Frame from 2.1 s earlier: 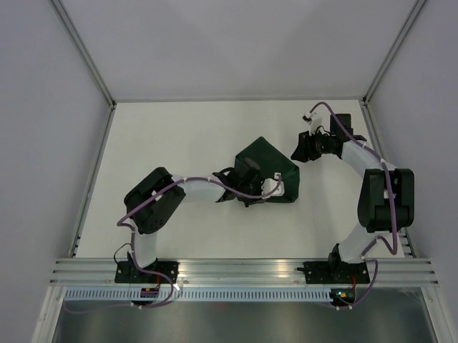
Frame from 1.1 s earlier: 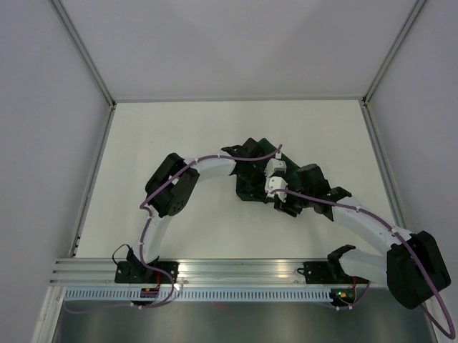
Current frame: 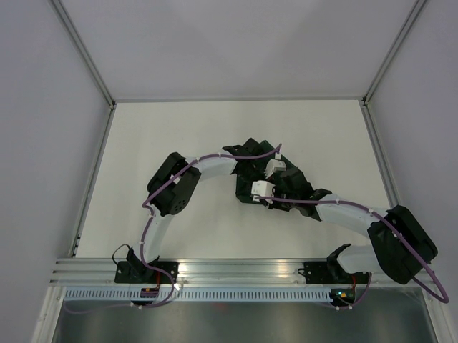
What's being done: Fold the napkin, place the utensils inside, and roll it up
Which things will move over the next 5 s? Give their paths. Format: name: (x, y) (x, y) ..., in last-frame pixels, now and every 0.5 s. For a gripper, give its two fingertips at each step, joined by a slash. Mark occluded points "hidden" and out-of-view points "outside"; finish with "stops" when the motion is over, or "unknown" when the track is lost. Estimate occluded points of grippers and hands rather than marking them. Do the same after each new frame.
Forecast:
dark green napkin: (268, 177) (268, 178) (270, 176) (271, 176) (273, 178) (275, 180) (278, 181) (278, 181) (275, 180) (274, 185) (276, 193)
robot's left gripper: (266, 203)/(266, 204) (262, 198)/(263, 200) (256, 191)/(258, 192) (245, 165)/(247, 168) (263, 180)/(266, 188) (264, 189)/(264, 202) (268, 195)/(268, 204) (271, 198)/(270, 203) (271, 201)/(271, 204) (276, 211)/(276, 214) (275, 216)/(275, 218)
robot's right gripper: (271, 202)/(271, 198) (271, 202)/(271, 201) (272, 199)/(272, 199) (271, 199)/(271, 199) (271, 201)/(271, 201) (273, 204)/(273, 204) (275, 204)/(275, 204) (276, 204)/(276, 204) (277, 204)/(277, 204) (274, 186)/(277, 182) (296, 164)/(302, 159)

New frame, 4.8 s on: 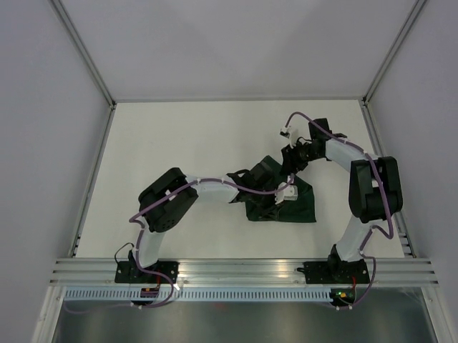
dark green napkin: (278, 194) (273, 193) (272, 192) (271, 192) (267, 188) (260, 186) (261, 186) (262, 187) (263, 188) (264, 188) (266, 189)
robot's left gripper: (278, 217)/(278, 219) (273, 214)/(273, 215) (272, 215)/(272, 215) (271, 215)/(271, 216) (267, 206)/(268, 208) (246, 156)/(249, 158) (223, 149)/(229, 153) (255, 188)/(258, 196) (259, 203)/(259, 214) (262, 207)/(262, 211) (267, 209)/(267, 209)
robot's right gripper: (281, 173)/(286, 168) (300, 176)/(306, 168) (285, 220)/(286, 206) (283, 220)/(284, 209) (280, 211)/(280, 210) (273, 210)/(272, 209) (268, 208)/(268, 207) (268, 212)/(268, 211) (269, 212)/(269, 212) (270, 212)/(270, 212) (273, 211)/(274, 209)

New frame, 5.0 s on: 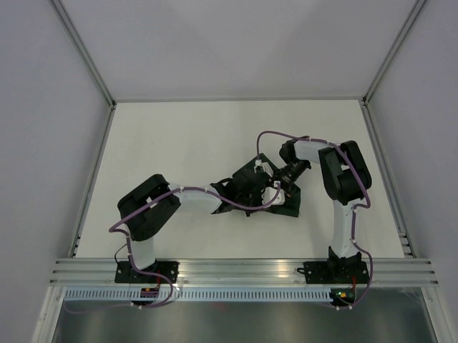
robot's left gripper: (266, 209)/(266, 209) (268, 209)/(268, 209) (269, 208)/(269, 208) (270, 213)/(270, 213) (270, 213)/(270, 213) (270, 213)/(270, 213) (269, 212)/(269, 212) (263, 205)/(265, 207) (241, 181)/(246, 183) (233, 171)/(239, 175) (258, 186)/(263, 200)
robot's right gripper: (273, 212)/(273, 210) (275, 186)/(279, 179) (280, 200)/(284, 189) (281, 211)/(284, 196) (281, 216)/(283, 200) (274, 219)/(275, 205) (274, 215)/(274, 209) (270, 211)/(270, 209) (269, 208)/(269, 207) stops

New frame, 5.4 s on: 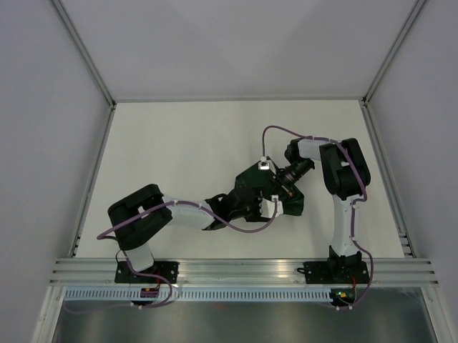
robot's left gripper: (262, 192)/(264, 209) (268, 198)/(269, 210) (272, 207)/(272, 207) (275, 205)/(275, 205) (275, 205)/(275, 205) (276, 207)/(276, 207) (275, 210)/(275, 210) (274, 210)/(274, 210) (269, 206)/(271, 209) (259, 198)/(263, 201) (246, 176)/(253, 182)
robot's right gripper: (273, 209)/(273, 208) (273, 209)/(274, 209) (276, 209)/(277, 208) (278, 207)/(279, 202) (286, 185)/(291, 178) (288, 207)/(293, 195) (282, 214)/(285, 201) (280, 212)/(281, 208) (277, 211)/(277, 208) (277, 208)/(277, 205) (275, 204)/(276, 203)

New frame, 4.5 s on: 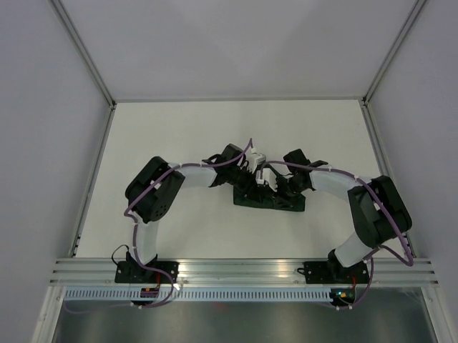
dark green napkin: (268, 190) (269, 189) (270, 191) (271, 193) (272, 193) (273, 194) (275, 194) (276, 194) (276, 196) stops
robot's left gripper: (258, 197)/(262, 201) (245, 176)/(252, 182) (260, 179)/(266, 194) (269, 193)/(270, 210) (273, 199)/(273, 209) (276, 204)/(276, 208) (276, 206)/(277, 209) (274, 205)/(275, 207) (275, 207)/(276, 208) (275, 209)/(275, 210) (271, 207)/(273, 210)
robot's right gripper: (275, 207)/(276, 205) (275, 204)/(276, 203) (276, 207)/(276, 206) (278, 208)/(278, 208) (279, 209)/(279, 208) (281, 209)/(282, 209) (281, 207)/(283, 202) (291, 186)/(297, 177) (287, 215)/(290, 200) (280, 217)/(281, 203) (279, 209)/(279, 208)

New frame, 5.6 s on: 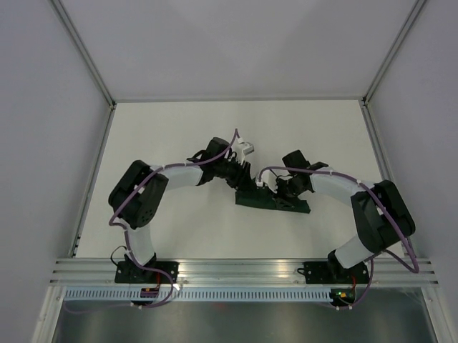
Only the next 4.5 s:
dark green napkin: (270, 196) (272, 194) (272, 196) (273, 196) (274, 197) (275, 200) (277, 202) (278, 205) (276, 207) (273, 207)
robot's left gripper: (252, 187)/(256, 190) (247, 177)/(255, 188) (268, 195)/(270, 212) (274, 195)/(274, 210) (275, 206)/(275, 207) (277, 207)/(277, 207) (276, 207)/(276, 207) (279, 210)/(279, 210) (276, 214)/(276, 214) (272, 210)/(275, 213)
robot's right gripper: (278, 206)/(278, 205) (277, 204)/(277, 203) (278, 207)/(278, 206) (278, 208)/(279, 208) (279, 208)/(280, 208) (280, 210)/(282, 204) (288, 190)/(293, 180) (283, 219)/(286, 204) (281, 219)/(283, 208) (279, 214)/(280, 210)

